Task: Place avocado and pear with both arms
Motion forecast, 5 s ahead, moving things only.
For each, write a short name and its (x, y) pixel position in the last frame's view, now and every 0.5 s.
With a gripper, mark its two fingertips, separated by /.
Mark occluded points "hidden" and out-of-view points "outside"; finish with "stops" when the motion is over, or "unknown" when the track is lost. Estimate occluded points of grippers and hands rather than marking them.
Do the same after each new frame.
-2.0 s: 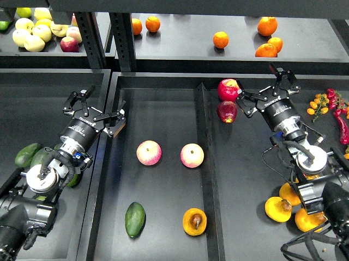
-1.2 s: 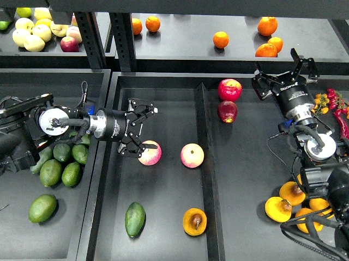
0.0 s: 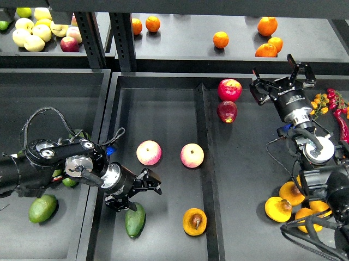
dark green avocado: (135, 220) (135, 220) (137, 220) (141, 222) (135, 224) (131, 226) (131, 193) (75, 159) (70, 172) (72, 193) (69, 194)
robot's left gripper: (154, 191)/(131, 206) (148, 200)/(124, 213) (145, 209)/(121, 221) (149, 213)/(124, 224) (140, 217)/(119, 226) (137, 221)/(123, 226) (136, 182)/(123, 186) (80, 153)/(66, 160) (74, 172)/(58, 181) (76, 173)/(52, 188) (84, 140)/(66, 161)
robot's right gripper: (291, 63)/(259, 73) (291, 64)/(260, 75) (291, 65)/(260, 75) (291, 65)/(260, 75) (292, 65)/(260, 75) (292, 69)/(261, 79) (291, 72)/(260, 82) (290, 71)/(259, 81) (291, 67)/(259, 77) (291, 68)/(260, 78) (286, 69)/(255, 80)

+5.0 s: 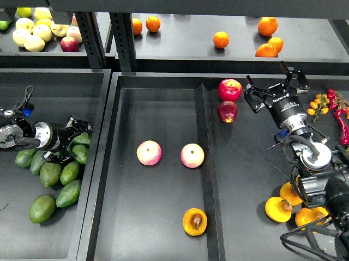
robot's left gripper: (85, 138)/(67, 159) (126, 112)/(128, 139) (101, 81)/(124, 101) (87, 83)/(113, 100) (86, 83)/(113, 100) (86, 83)/(113, 100) (84, 83)/(111, 99) (84, 81)/(111, 98) (84, 79)/(111, 96) stops
robot's right gripper: (286, 69)/(255, 81) (279, 69)/(249, 82) (261, 73)/(234, 90) (227, 73)/(218, 104) (205, 122)/(216, 149) (202, 154)/(217, 178) (203, 189)/(222, 212) (206, 200)/(225, 223) (199, 207)/(218, 229) (197, 207)/(211, 225) (194, 208)/(202, 217)

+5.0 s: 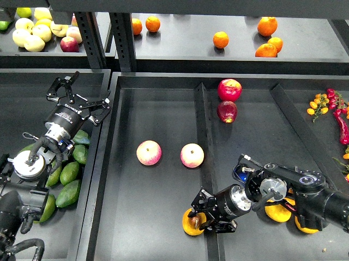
yellow pear with brown neck: (195, 222) (195, 221) (198, 209) (204, 163) (240, 189) (244, 212) stops
robot's left gripper: (83, 77)/(111, 95) (84, 77)/(112, 94) (83, 77)/(111, 94) (83, 78)/(111, 96) (83, 77)/(111, 95) (84, 77)/(112, 95) (83, 77)/(111, 95) (84, 74)/(112, 92) (89, 76)/(117, 94) (83, 75)/(113, 90) (81, 73)/(112, 87)
robot's right gripper: (194, 208)/(202, 217) (202, 209)/(204, 212) (205, 193)/(205, 193) (220, 153)/(220, 153) (253, 188)/(254, 189) (251, 199)/(259, 213) (257, 149)/(263, 178) (265, 97)/(252, 125) (256, 91)/(233, 111) (272, 88)/(245, 103) (276, 87)/(248, 101)

